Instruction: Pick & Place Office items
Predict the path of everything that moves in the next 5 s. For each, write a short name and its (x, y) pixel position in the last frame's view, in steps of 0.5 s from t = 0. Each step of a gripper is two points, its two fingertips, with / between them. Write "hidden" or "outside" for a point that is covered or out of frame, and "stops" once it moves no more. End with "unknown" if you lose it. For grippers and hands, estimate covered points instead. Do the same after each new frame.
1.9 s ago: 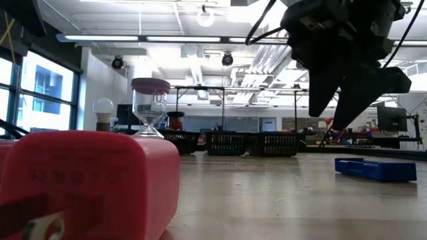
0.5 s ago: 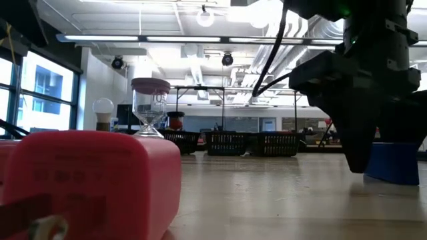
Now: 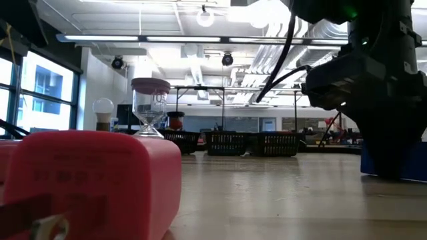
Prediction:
blue plastic box: (399, 162) (307, 95) (219, 60) (226, 106) (222, 127) (219, 139) hidden hidden hidden hidden hidden
robot's left gripper: (46, 44)/(8, 36) (48, 44)/(12, 36) (47, 42)/(7, 28) (52, 40)/(13, 29) (51, 42)/(19, 28) (41, 40)/(7, 21) (44, 39)/(5, 22) (50, 38)/(14, 19) (75, 30)/(45, 4) (50, 36)/outside outside
robot's right gripper: (379, 186)/(385, 186) (285, 112)/(288, 115) (204, 63)/(206, 66) (218, 106)/(220, 107) (215, 131)/(219, 132) (211, 119)/(217, 121) (209, 67)/(215, 71) (247, 31)/(253, 39) (283, 25)/(290, 31) outside/(303, 1) outside/(300, 5)

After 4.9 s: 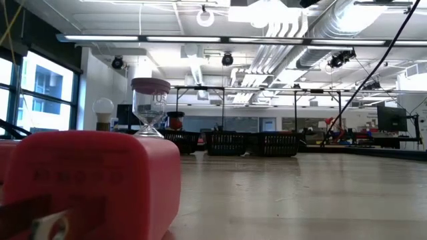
dark oblong office item: hidden hidden hidden hidden hidden (3, 88) (10, 51) (17, 31) (18, 31) hidden hidden
robot's left gripper: outside outside outside outside outside outside outside (5, 38)/outside (5, 38)/outside outside outside
robot's right gripper: outside/(301, 5) outside/(299, 4) outside/(297, 3) outside/(295, 4) outside/(295, 4) outside/(292, 2) outside outside outside/(237, 8) outside/(224, 9) outside

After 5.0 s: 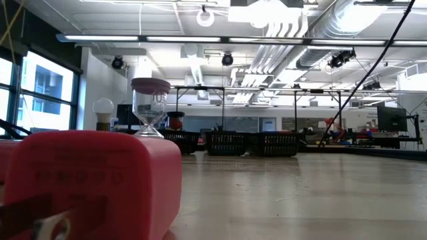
dark oblong office item: hidden hidden hidden hidden hidden hidden hidden hidden (239, 63) (224, 110) (221, 130)
robot's right gripper: outside outside outside outside outside outside outside outside (231, 61)/(239, 63) (215, 106)/(223, 109) (215, 131)/(225, 134)

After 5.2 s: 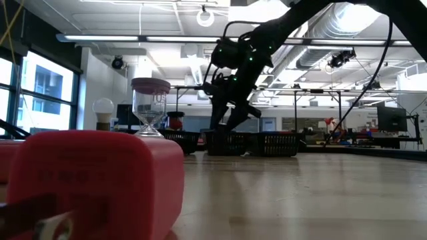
robot's left gripper: outside outside outside outside outside outside outside (110, 18)/(94, 3) (151, 58)/(141, 58) (167, 80)/(161, 80) (166, 85)/(160, 86)
robot's right gripper: (212, 128)/(223, 132) (211, 128)/(223, 132) (209, 126)/(222, 131) (209, 126)/(222, 131) (205, 118)/(223, 126) (204, 62)/(221, 73) (229, 22)/(246, 32) outside outside outside outside/(289, 0)

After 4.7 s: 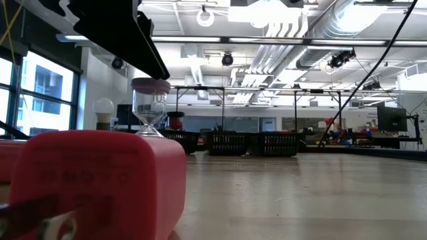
hourglass with purple caps: (149, 125) (149, 124) (148, 124) (148, 123) (154, 100) (160, 77) (164, 69) (163, 85) (161, 101) (158, 104) (155, 107)
robot's left gripper: (166, 80)/(160, 80) (164, 101)/(156, 105) (163, 112)/(156, 120) (162, 112)/(156, 118) (160, 111)/(156, 115) (162, 67)/(161, 62) (169, 71)/(175, 70) (162, 90)/(169, 91) (162, 95)/(170, 95) (159, 98)/(168, 98) (156, 103)/(164, 104)
robot's right gripper: outside outside outside outside outside outside outside (280, 16)/(293, 23) (276, 15)/(289, 23) stops

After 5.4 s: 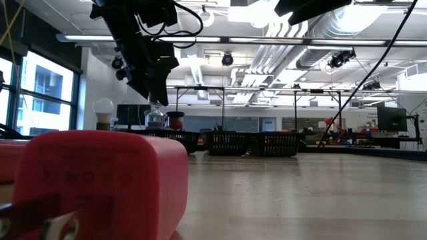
hourglass with purple caps: (155, 107) (156, 110) (157, 112) (159, 113) (160, 116) (160, 118) (158, 120) (157, 119) (157, 115) (155, 115) (151, 116)
robot's left gripper: (156, 102)/(164, 103) (155, 106)/(164, 108) (157, 110)/(166, 111) (159, 111)/(168, 112) (161, 111)/(167, 113) (163, 114)/(166, 116) (163, 115)/(166, 117) (160, 110)/(164, 114) (158, 107)/(165, 110) (152, 105)/(162, 107) (145, 114)/(157, 114)

